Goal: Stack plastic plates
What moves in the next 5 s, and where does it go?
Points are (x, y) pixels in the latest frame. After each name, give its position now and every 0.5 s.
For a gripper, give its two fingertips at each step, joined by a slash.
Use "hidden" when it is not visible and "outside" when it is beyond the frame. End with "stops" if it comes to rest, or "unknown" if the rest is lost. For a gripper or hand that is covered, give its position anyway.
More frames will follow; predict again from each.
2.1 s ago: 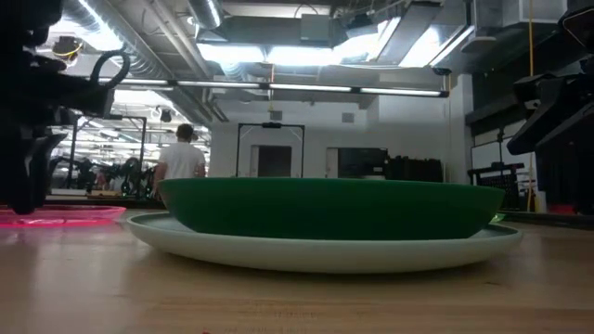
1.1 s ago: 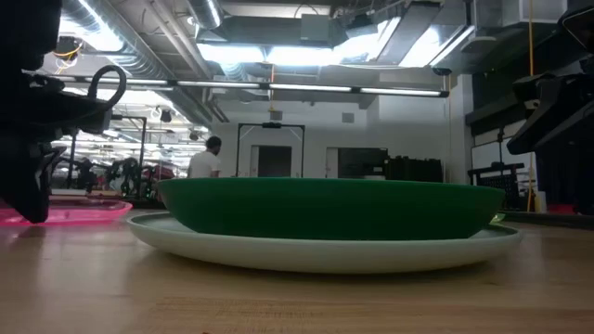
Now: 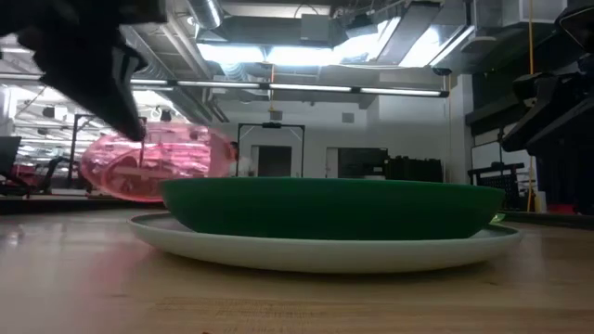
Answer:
translucent pink plate: (158, 162) (207, 127) (238, 100) (292, 91) (316, 124) (317, 154) hidden hidden hidden hidden hidden
robot's left gripper: (143, 139)/(143, 139) (188, 96)/(188, 96) (218, 59)/(218, 58) (281, 27)/(281, 27) (306, 117)/(306, 117) (302, 131)/(301, 131) (282, 155)/(278, 156) (254, 83)/(243, 72) (253, 30)/(247, 16) (247, 34)/(242, 20) (241, 28)/(235, 12)
robot's right gripper: (530, 140)/(510, 137) (530, 140)/(510, 137) (530, 140)/(510, 137) (531, 140)/(510, 137) (531, 141)/(510, 138) (531, 140)/(510, 138) (531, 140)/(510, 137) (529, 139)/(509, 137) (512, 134)/(497, 131) (427, 109)/(425, 106) (421, 142)/(421, 137)

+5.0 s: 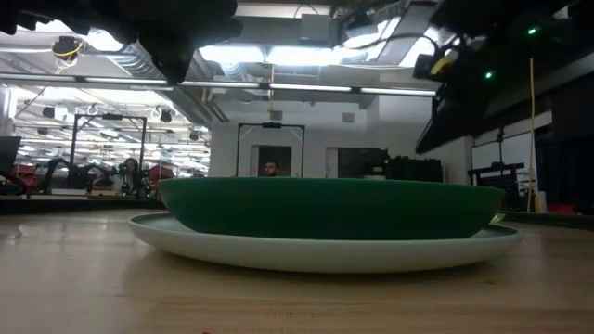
translucent yellow-green plate: (445, 217) (445, 217) (445, 217) (445, 217) hidden hidden hidden (386, 189) (371, 166) (351, 136) (340, 158)
robot's right gripper: (421, 142)/(421, 137) (423, 158)/(428, 152) (428, 185)/(435, 179) (431, 208)/(438, 201) (435, 214)/(441, 208) (436, 212)/(436, 212) (417, 196)/(417, 196) (406, 177)/(405, 177) (396, 154)/(396, 154) (413, 121)/(412, 121) (411, 146)/(410, 145)

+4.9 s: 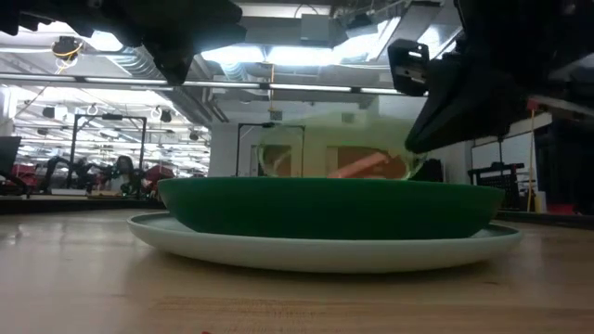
translucent yellow-green plate: (342, 153) (336, 177) (341, 188) hidden hidden hidden hidden hidden hidden hidden hidden
robot's left gripper: (245, 34)/(240, 19) (245, 34)/(241, 19) (245, 34)/(241, 19) (257, 8)/outside (251, 18)/(248, 0) (132, 106)/(125, 97) (25, 162)/(6, 158) outside outside outside outside
robot's right gripper: (412, 137)/(411, 137) (412, 173)/(411, 172) (408, 174)/(390, 165) (490, 135)/(459, 138) (573, 106)/(523, 109) (555, 105)/(511, 105) (565, 134)/(518, 132) (569, 132)/(520, 131) (560, 129)/(512, 128) stops

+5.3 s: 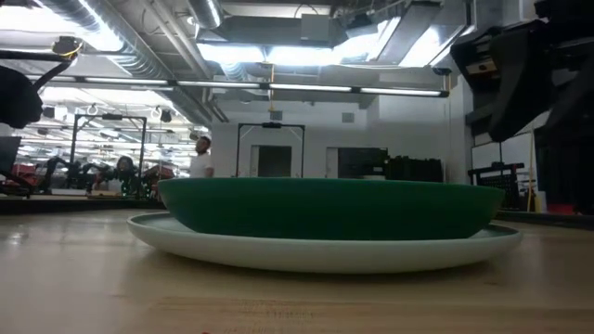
translucent green plate: hidden hidden hidden hidden (36, 127) (127, 65) (205, 52) (264, 113) (323, 174) hidden hidden
robot's left gripper: outside outside outside outside outside (114, 61)/(114, 61) (228, 86)/(228, 86) (285, 137)/(285, 137) (287, 164)/(287, 164) (284, 125)/(288, 118) (288, 61)/(286, 53)
robot's right gripper: (548, 125)/(502, 124) (553, 126)/(505, 126) (552, 125)/(504, 125) (545, 125)/(499, 125) (565, 142)/(517, 141) (589, 100)/(546, 101) (578, 90)/(544, 88) (575, 90)/(542, 88) (568, 88)/(537, 86) (568, 88)/(537, 86) (567, 74)/(532, 74)

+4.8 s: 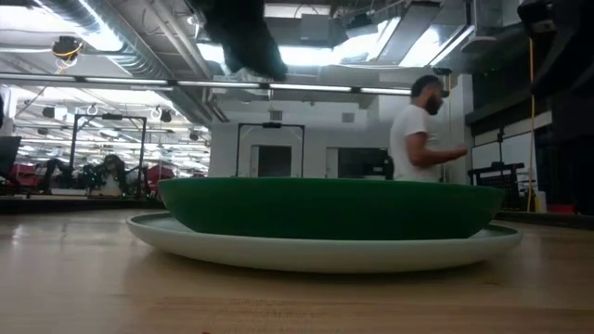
robot's left gripper: (284, 78)/(284, 71) (259, 90)/(257, 85) (246, 79)/(242, 74) (199, 66)/(194, 60) (167, 66)/(161, 59) (156, 72)/(150, 65) (153, 82)/(147, 76) stops
robot's right gripper: (576, 83)/(541, 81) (518, 68)/(498, 72) (480, 66)/(478, 67) (479, 39)/(479, 39) (486, 45)/(485, 45) (486, 59)/(486, 59) (485, 70)/(485, 70) (476, 81)/(476, 81) stops

